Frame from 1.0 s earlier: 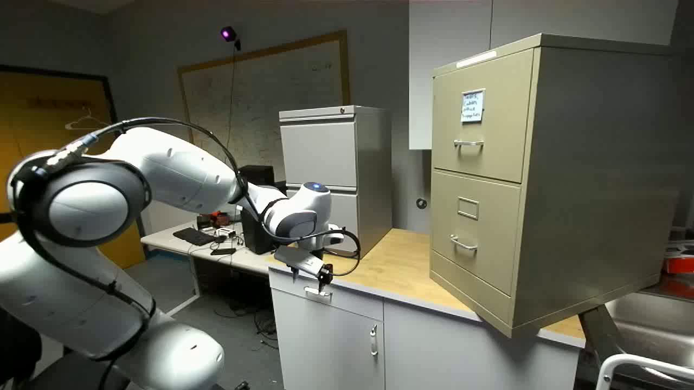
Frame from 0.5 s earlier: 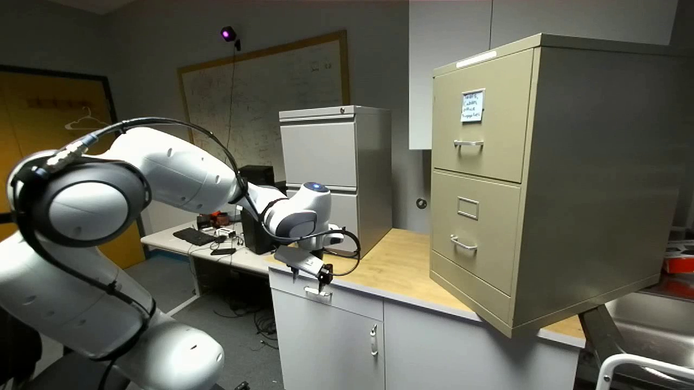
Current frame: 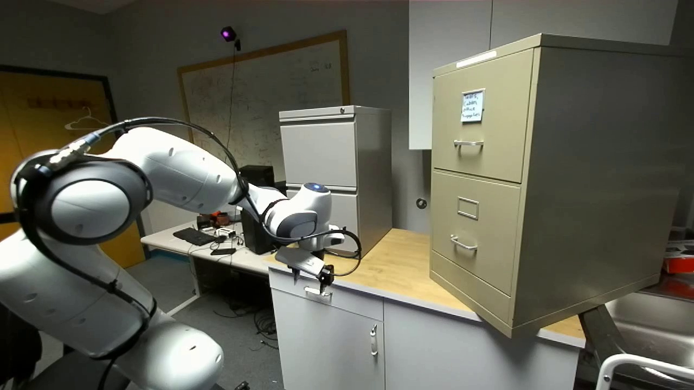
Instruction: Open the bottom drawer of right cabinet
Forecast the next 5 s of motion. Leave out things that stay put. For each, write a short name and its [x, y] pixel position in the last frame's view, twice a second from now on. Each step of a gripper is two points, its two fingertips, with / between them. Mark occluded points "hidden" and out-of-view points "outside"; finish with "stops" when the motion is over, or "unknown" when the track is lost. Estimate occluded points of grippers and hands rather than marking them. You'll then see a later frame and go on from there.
gripper: [322, 291]/[298, 280] [342, 280]/[318, 273] [380, 259]/[355, 259] [416, 244]/[391, 252] [447, 236]/[423, 249] [461, 231]/[438, 245] [464, 239]/[441, 253] [466, 248]/[442, 262] [464, 248]/[449, 255] [464, 247]/[458, 250] [463, 248]/[457, 251]

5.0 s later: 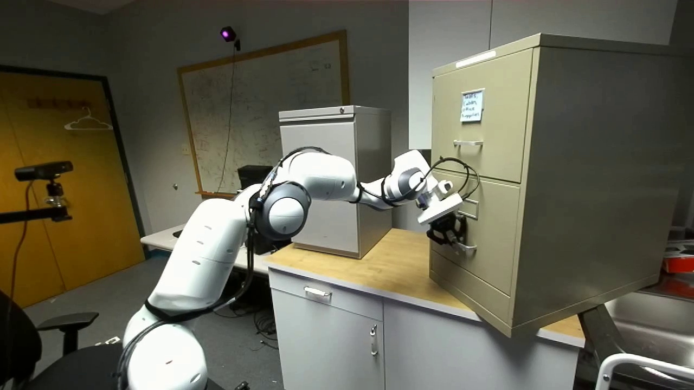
beige metal drawer with silver handle: [474, 226] [474, 226] [474, 226] [474, 226] [474, 226] [474, 227] [470, 230] [461, 234] [449, 239] [442, 242] [440, 243]
gripper: [463, 248]/[457, 251] [463, 248]/[457, 251] [461, 247]/[455, 250] [458, 246]/[453, 250] [460, 246]/[457, 252] [462, 246]/[460, 252] [458, 246]/[455, 252] [444, 247]/[441, 253] [418, 251]/[414, 257] [402, 254]/[397, 260] [386, 268]/[381, 274]

